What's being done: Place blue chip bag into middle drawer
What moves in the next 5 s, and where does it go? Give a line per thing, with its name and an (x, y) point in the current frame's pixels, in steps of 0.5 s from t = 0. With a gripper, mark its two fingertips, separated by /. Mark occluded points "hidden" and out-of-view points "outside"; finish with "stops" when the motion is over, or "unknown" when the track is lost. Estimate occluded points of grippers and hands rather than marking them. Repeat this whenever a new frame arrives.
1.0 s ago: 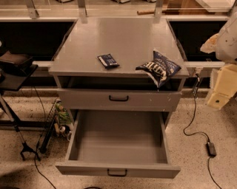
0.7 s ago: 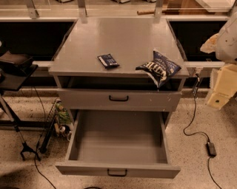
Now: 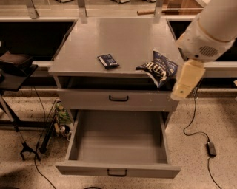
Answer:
blue chip bag: (159, 69) (159, 69) (159, 69) (159, 69) (159, 69) (160, 70) (161, 73) (165, 75) (168, 77) (174, 87) (178, 102)
robot gripper: (176, 99)/(177, 44) (158, 98)/(169, 49) (144, 96)/(156, 51) (140, 91)/(156, 53) (136, 87)/(157, 55) (135, 84)/(157, 58) (141, 81)/(157, 64) (149, 78)/(156, 69) (154, 77)/(158, 70) (162, 82)/(165, 77) (168, 96)/(170, 90)

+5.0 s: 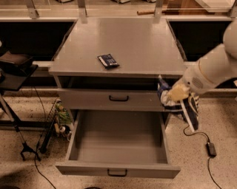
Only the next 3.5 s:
blue chip bag: (178, 102) (166, 114) (150, 123) (141, 132) (135, 139) (136, 148) (134, 153) (132, 155)
robot gripper: (168, 96)/(170, 90) (157, 108)/(159, 101) (143, 118)/(145, 111) (136, 127)/(137, 120) (130, 134)/(131, 128) (131, 143)/(132, 136) (132, 147)/(137, 132) (133, 149)/(141, 126)

